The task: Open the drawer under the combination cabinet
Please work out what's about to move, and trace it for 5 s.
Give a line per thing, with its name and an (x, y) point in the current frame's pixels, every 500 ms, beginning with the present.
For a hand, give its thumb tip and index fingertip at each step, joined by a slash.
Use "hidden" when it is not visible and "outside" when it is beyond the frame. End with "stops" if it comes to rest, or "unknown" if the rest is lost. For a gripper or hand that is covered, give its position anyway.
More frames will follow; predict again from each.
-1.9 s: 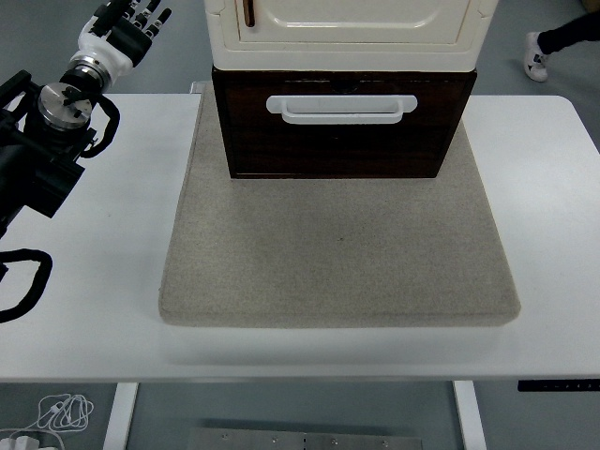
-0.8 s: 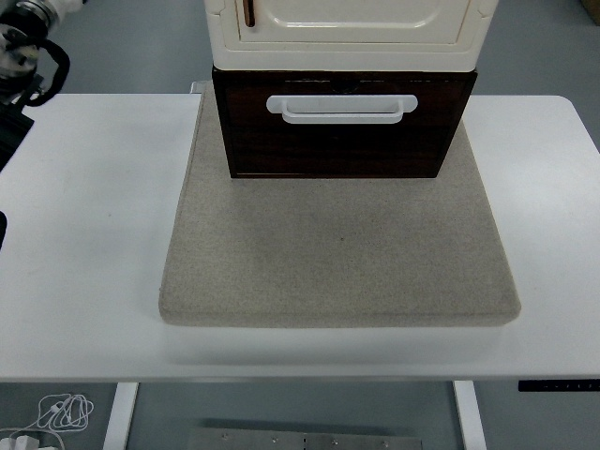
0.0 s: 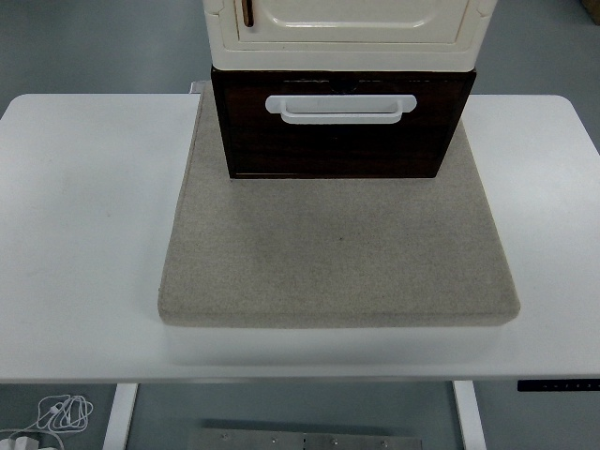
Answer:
black and white robot hand: outside outside (397, 38)/(412, 0) (339, 161)/(396, 84) (328, 146)/(370, 78) (318, 155)/(353, 91) (324, 156)/(360, 92) (329, 167)/(366, 104) (328, 166)/(364, 105) (325, 163)/(360, 103) (330, 172)/(364, 114)

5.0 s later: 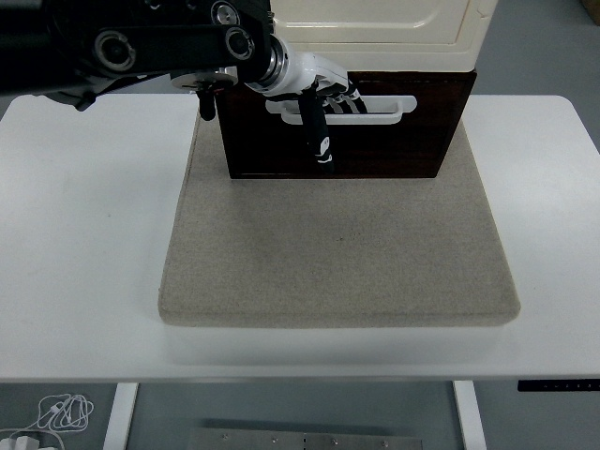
dark wooden drawer with white handle: (342, 107) (344, 111) (345, 115) (346, 119) (348, 123) stops
black and white robot hand: (330, 172)/(365, 114) (329, 179)/(368, 121) (330, 184)/(373, 128) (329, 188)/(376, 135) (331, 191)/(381, 140) (331, 196)/(385, 146) (331, 202)/(388, 153) (337, 206)/(396, 159) (367, 186)/(434, 134) outside outside

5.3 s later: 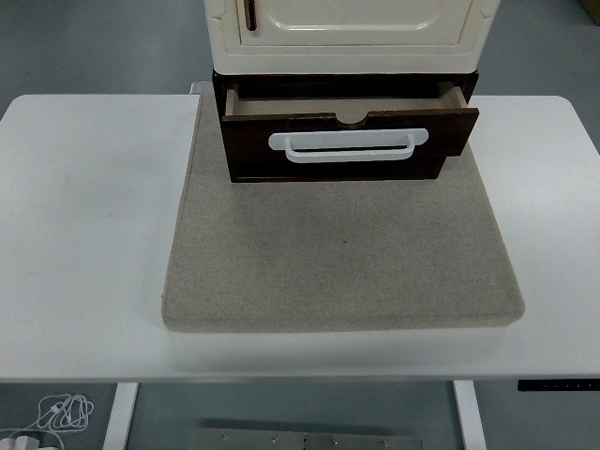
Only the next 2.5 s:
black and white robot hand: outside outside outside outside (101, 0)/(122, 0) (123, 0)/(142, 0)

